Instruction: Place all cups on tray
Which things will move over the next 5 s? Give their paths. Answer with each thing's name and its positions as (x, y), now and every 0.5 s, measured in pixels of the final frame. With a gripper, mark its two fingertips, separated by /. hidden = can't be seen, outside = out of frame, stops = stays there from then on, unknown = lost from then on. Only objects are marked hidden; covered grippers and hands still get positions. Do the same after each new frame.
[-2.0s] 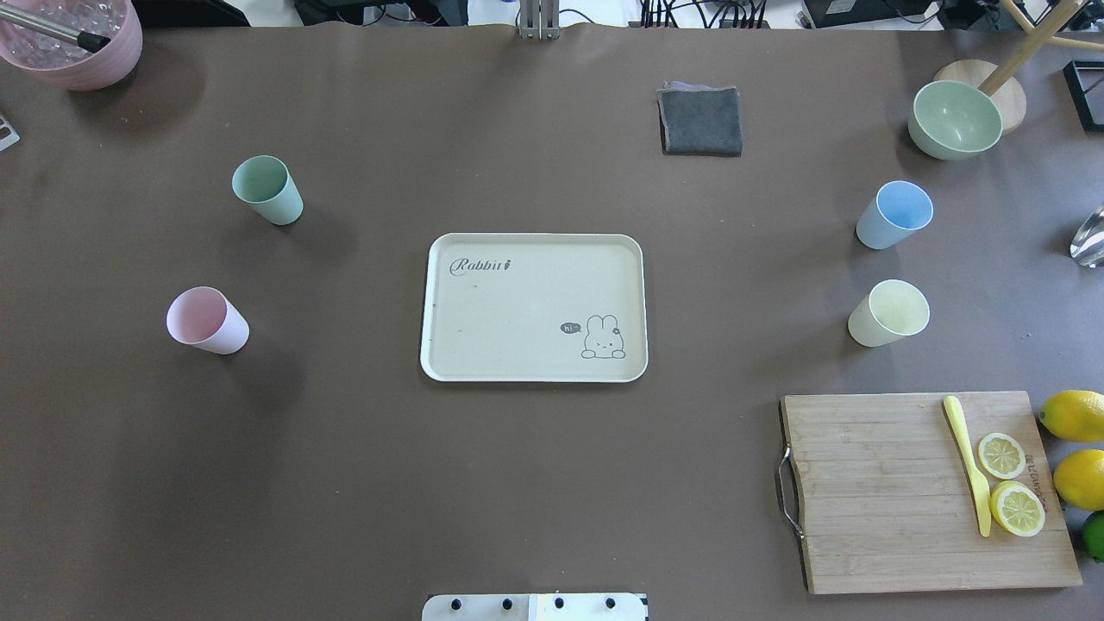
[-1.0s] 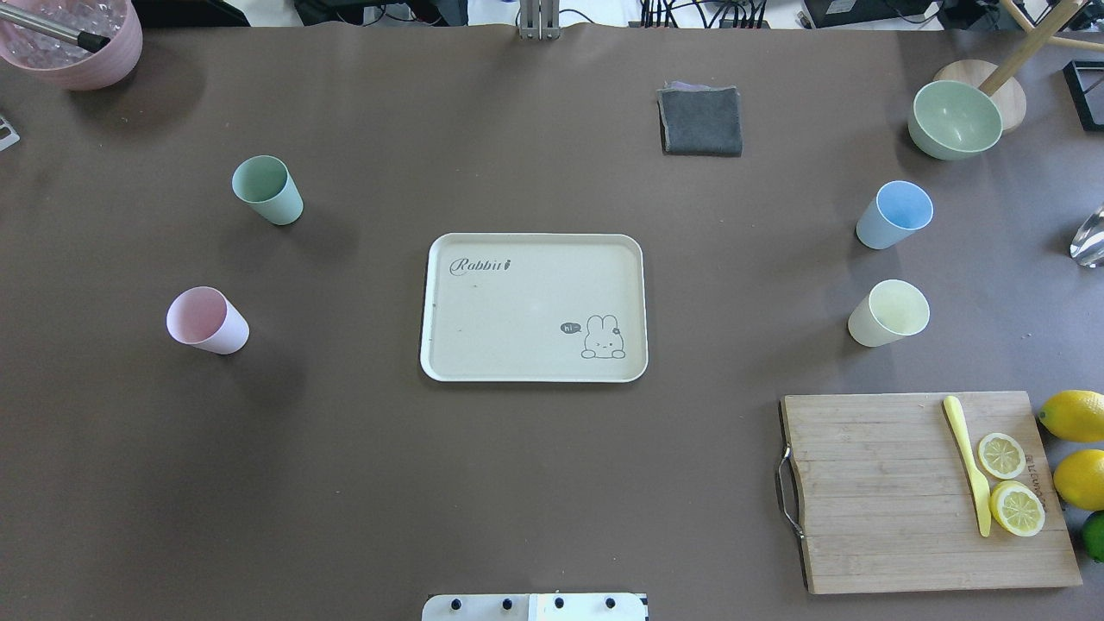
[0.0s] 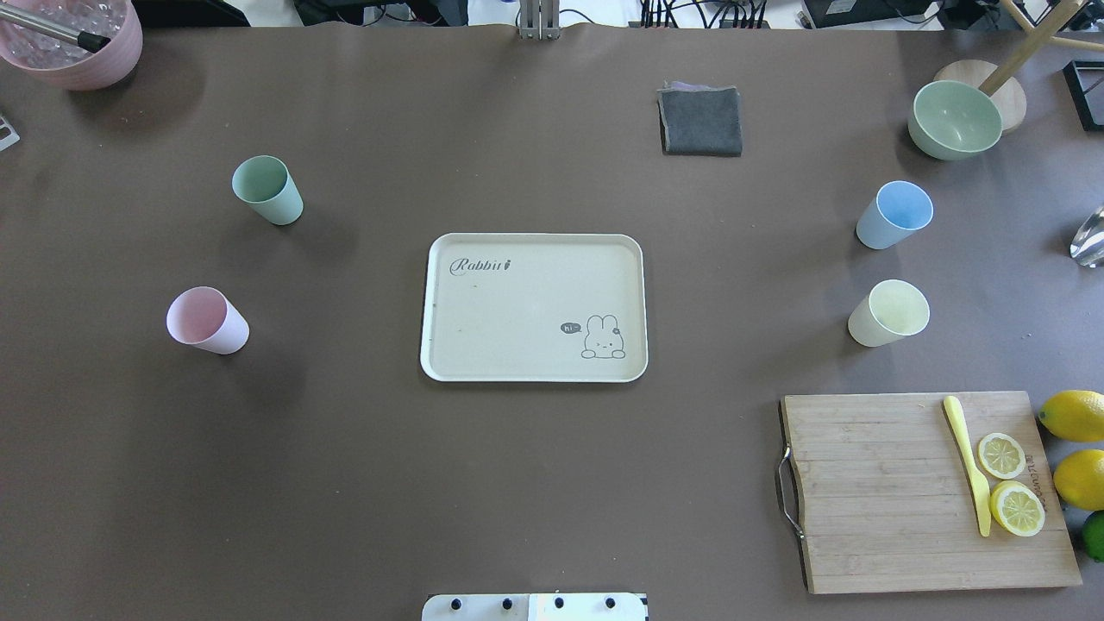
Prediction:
pink cup: (207, 321) (207, 321) (207, 321) (207, 321) (207, 321) (211, 319) (224, 314) (314, 283) (430, 308) (466, 333) (468, 333)
robot's left gripper: outside outside outside/(55, 232) (92, 271)/(147, 274) (136, 293)/(180, 296) (160, 312)/(201, 316) (201, 314)/(203, 314) (301, 278)/(303, 277) (404, 311)/(406, 311) (442, 332)/(446, 331) (373, 283)/(433, 276)
robot's right gripper: outside outside (1019, 230)/(1086, 229) (1009, 229)/(1075, 228) (1009, 228)/(1075, 228) (1009, 229)/(1075, 229) (1009, 229)/(1075, 229) (1011, 230)/(1076, 230) (989, 209)/(1054, 210) (973, 192)/(1036, 193) (951, 172)/(1013, 174)

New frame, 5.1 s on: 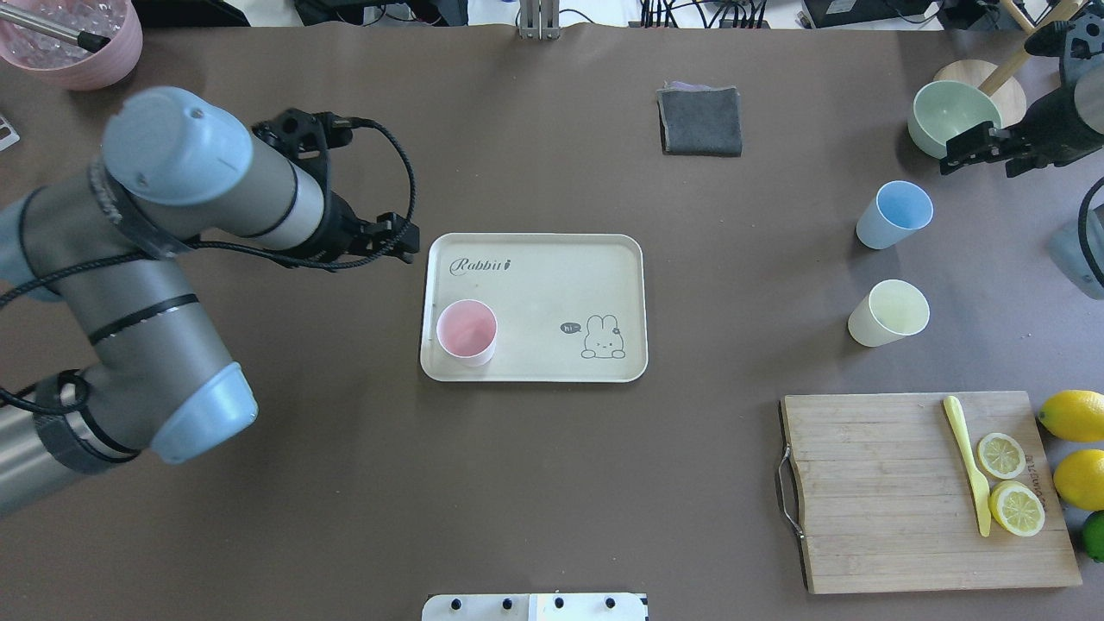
blue cup: (895, 214) (895, 214) (894, 214) (809, 194) (725, 193) (622, 237) (586, 260) stops
robot's left gripper: (340, 265)/(407, 258) (224, 228)/(295, 227) (207, 224)/(279, 225) (193, 216)/(264, 217) (99, 186)/(169, 194) (80, 180)/(150, 190) (79, 180)/(149, 190) (108, 167)/(174, 176) (159, 155)/(221, 162) (207, 177)/(262, 182) (253, 198)/(261, 199)
robot's right gripper: (943, 170)/(1004, 171) (909, 198)/(967, 195) (901, 217)/(931, 217) (837, 201)/(839, 202) (699, 208)/(701, 208) (612, 262)/(614, 263) (598, 252)/(627, 261) (634, 217)/(703, 235) (742, 236)/(816, 247) (781, 254)/(855, 260) (796, 257)/(871, 259)

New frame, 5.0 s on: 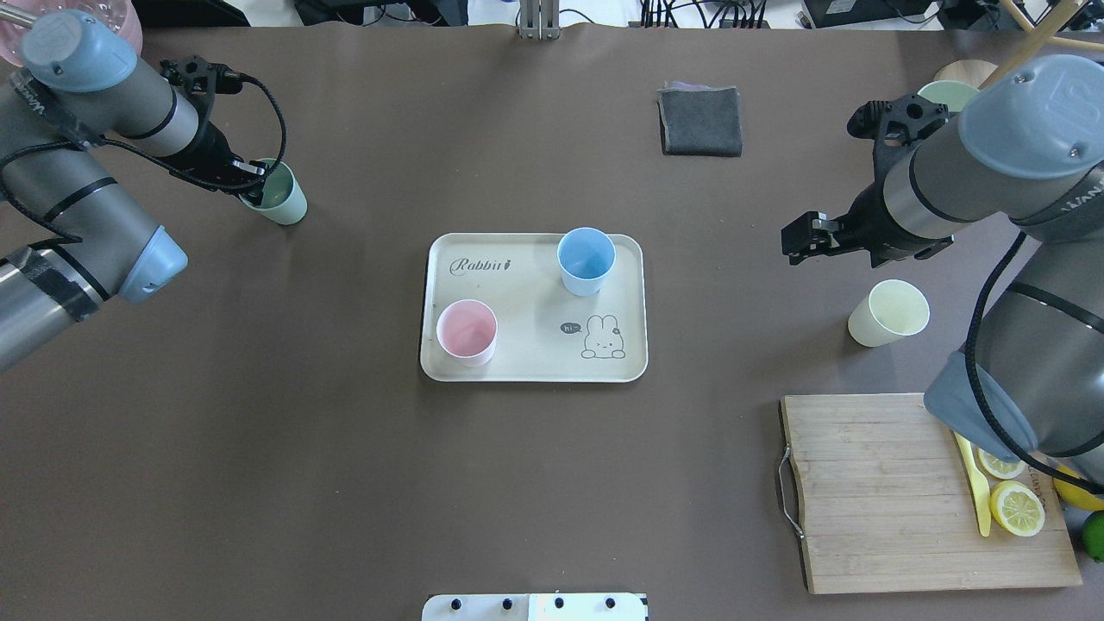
green cup: (273, 191) (317, 173) (403, 192) (454, 244) (467, 250) stops
pale yellow cup: (888, 312) (888, 312) (888, 312) (888, 312) (888, 312) (888, 312) (888, 312) (863, 304) (784, 290) (672, 294) (617, 329)
robot's left gripper: (251, 198)/(261, 199) (295, 180)/(297, 180) (381, 202)/(384, 202) (433, 253)/(435, 253) (441, 252)/(470, 249) (355, 176)/(422, 170) (303, 159)/(372, 156) (300, 158)/(368, 156) (286, 159)/(354, 159) (187, 136)/(254, 146) (107, 124)/(175, 138)
robot's right gripper: (795, 257)/(869, 259) (837, 263)/(912, 260) (887, 280)/(957, 274) (920, 287)/(989, 280) (924, 289)/(993, 283) (920, 290)/(988, 285) (903, 302)/(959, 298) (882, 312)/(906, 312) (804, 288)/(807, 288) (688, 304)/(690, 305) (641, 335)/(645, 336)

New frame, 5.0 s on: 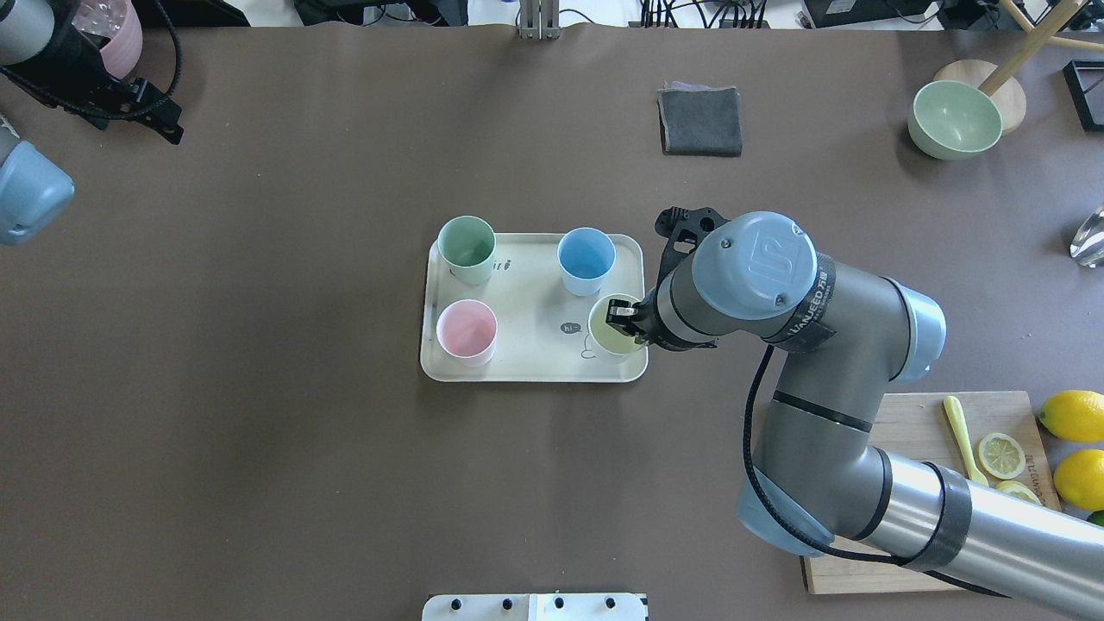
robot's left gripper: (108, 124)/(176, 138) (95, 132)/(163, 146) outside/(21, 126) outside outside outside outside outside outside outside outside
robot's right gripper: (642, 335)/(646, 336) (618, 316)/(668, 327) (677, 262)/(745, 272) (888, 196)/(959, 192) outside outside outside outside stops

